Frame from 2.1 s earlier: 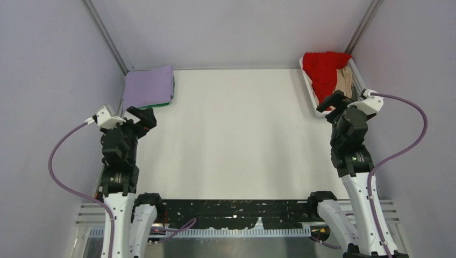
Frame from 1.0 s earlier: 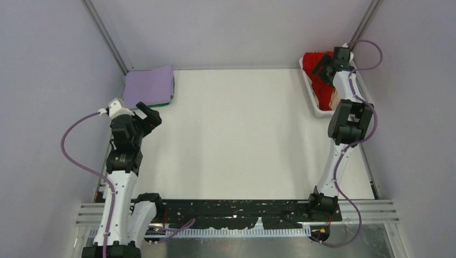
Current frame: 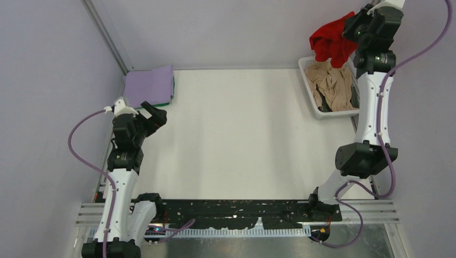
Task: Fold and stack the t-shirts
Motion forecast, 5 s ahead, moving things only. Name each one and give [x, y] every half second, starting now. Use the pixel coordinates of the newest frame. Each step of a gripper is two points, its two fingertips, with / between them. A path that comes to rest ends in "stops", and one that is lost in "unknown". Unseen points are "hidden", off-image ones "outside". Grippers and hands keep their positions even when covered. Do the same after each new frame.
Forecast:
red t-shirt: [333, 40] [264, 71] [233, 115] [244, 126] [244, 126] [244, 126] [241, 126] [238, 124] [239, 109] [226, 116] [241, 142]
robot's left gripper: [148, 122]/[164, 111] [152, 123]/[167, 111] [156, 129]/[171, 117] [175, 116]/[191, 106] [189, 118]/[205, 110] [201, 122]/[201, 122] [198, 132]/[198, 132] [199, 127]/[200, 127] [191, 82]/[191, 82] [159, 90]/[160, 90] [181, 111]/[192, 107]
robot's right gripper: [345, 21]/[346, 22] [276, 34]/[277, 33] [251, 105]/[256, 105] [270, 115]/[289, 113] [265, 139]/[283, 136] [258, 145]/[276, 140] [249, 154]/[263, 149] [260, 140]/[261, 140] [277, 92]/[278, 92] [284, 102]/[285, 101] [248, 114]/[255, 111]

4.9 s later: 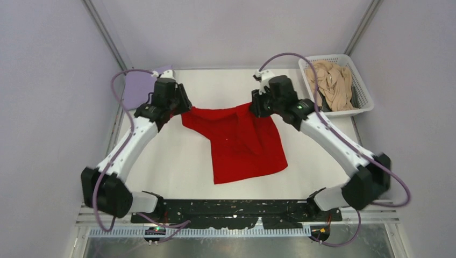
red t-shirt: [241, 142] [241, 143] [241, 143] [241, 143] [241, 143] [241, 143] [241, 144] [239, 145] [236, 145] [234, 119] [218, 112]
robot's left gripper: [183, 106]/[190, 103] [191, 114]/[210, 109] [234, 145]/[252, 146] [245, 149]/[261, 151] [249, 145]/[256, 145] [242, 139]/[242, 139] [204, 130]/[205, 130] [198, 128]/[198, 128] [192, 122]/[192, 122] [157, 88]/[158, 88] [108, 85]/[108, 85]
robot's right gripper: [251, 110]/[256, 108] [258, 113]/[278, 111] [291, 143]/[310, 150] [291, 144]/[310, 152] [290, 144]/[309, 152] [286, 147]/[305, 154] [276, 157]/[290, 160] [279, 156]/[292, 158] [280, 152]/[281, 152] [294, 96]/[295, 96] [334, 82]/[335, 82]

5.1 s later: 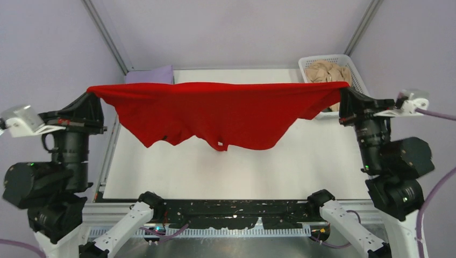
red t-shirt: [216, 110] [213, 140] [223, 143] [228, 155] [229, 153] [230, 150] [232, 140] [232, 134] stops
robot's left gripper: [95, 85]/[96, 85] [71, 70]/[72, 70] [163, 72]/[181, 72] [171, 101]/[191, 100] [179, 143]/[198, 138] [192, 133]/[208, 124] [198, 121]/[212, 110] [198, 117]/[211, 105] [195, 110]/[208, 97] [184, 119]/[202, 109] [184, 187]/[201, 187]
robot's right gripper: [343, 83]/[344, 83] [363, 95]/[364, 95] [302, 108]/[305, 109] [283, 118]/[303, 119] [264, 132]/[283, 133] [263, 133]/[280, 137] [263, 118]/[279, 123] [265, 114]/[280, 122] [270, 117]/[286, 125] [285, 107]/[303, 115] [292, 124]/[310, 133]

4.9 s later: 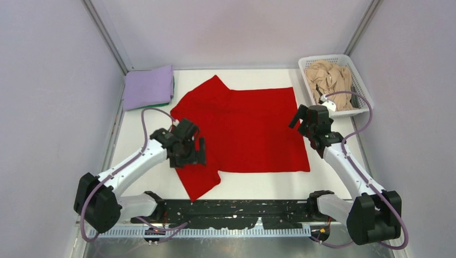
red t-shirt: [232, 134] [232, 134] [232, 134] [232, 133] [232, 133] [236, 135] [237, 137] [239, 133] [238, 125] [238, 122] [239, 121]
robot's left gripper: [184, 167]/[204, 164] [188, 191]/[201, 191] [193, 196]/[197, 196] [189, 191]/[189, 191] [188, 192]/[188, 193] [187, 196]/[187, 196] [192, 192]/[193, 192] [200, 162]/[201, 162] [199, 132]/[199, 132] [196, 117]/[196, 117] [200, 106]/[200, 106]
robot's right gripper: [292, 121]/[311, 130] [292, 126]/[310, 135] [304, 131]/[321, 143] [302, 159]/[317, 172] [302, 165]/[306, 170] [309, 168]/[309, 169] [308, 169]/[308, 169] [303, 156]/[303, 156] [304, 137]/[305, 138] [307, 133]/[307, 134] [305, 133]/[306, 134]

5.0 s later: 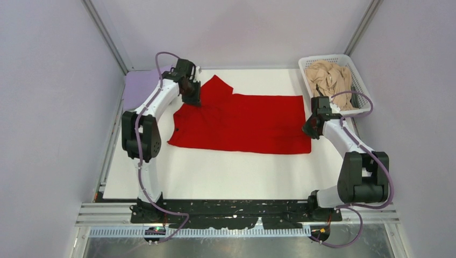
red t-shirt: [239, 121] [239, 122] [239, 122] [237, 131] [237, 149] [237, 159] stops
robot's left gripper: [198, 106]/[200, 106] [190, 106]/[208, 103] [191, 132]/[207, 126] [186, 147]/[203, 140] [183, 171]/[199, 162] [181, 187]/[197, 176] [175, 182]/[193, 171] [179, 129]/[197, 120] [190, 104]/[207, 98] [195, 114]/[211, 109] [200, 116]/[207, 114]
robot's right gripper: [305, 132]/[308, 134] [302, 118]/[318, 130] [272, 132]/[289, 138] [273, 143]/[291, 149] [275, 165]/[294, 171] [276, 167]/[295, 173] [278, 171]/[298, 177] [279, 154]/[298, 161] [278, 142]/[296, 150] stops

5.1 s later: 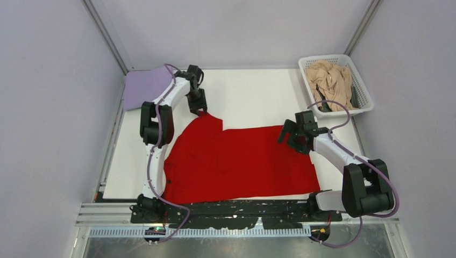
red t-shirt: [236, 162] [236, 162] [236, 162] [237, 161] [237, 162] [237, 163] [238, 163] [239, 164] [241, 169] [240, 173] [240, 174]
robot's left gripper: [201, 115]/[206, 114] [203, 115]/[203, 115] [204, 116]/[204, 116] [205, 110]/[206, 110] [206, 115]/[206, 115] [208, 120]/[209, 120] [208, 126]/[208, 126] [206, 136]/[206, 136] [203, 149]/[204, 149] [196, 154]/[196, 154] [194, 166]/[194, 166]
robot's right gripper: [278, 142]/[296, 150] [281, 141]/[299, 149] [287, 134]/[305, 143] [291, 113]/[307, 119] [293, 121]/[304, 125] [297, 125]/[300, 126] [301, 129]/[301, 130] [299, 133]/[300, 134] [304, 139]/[304, 139] [308, 143]/[309, 143] [310, 149]/[311, 149]

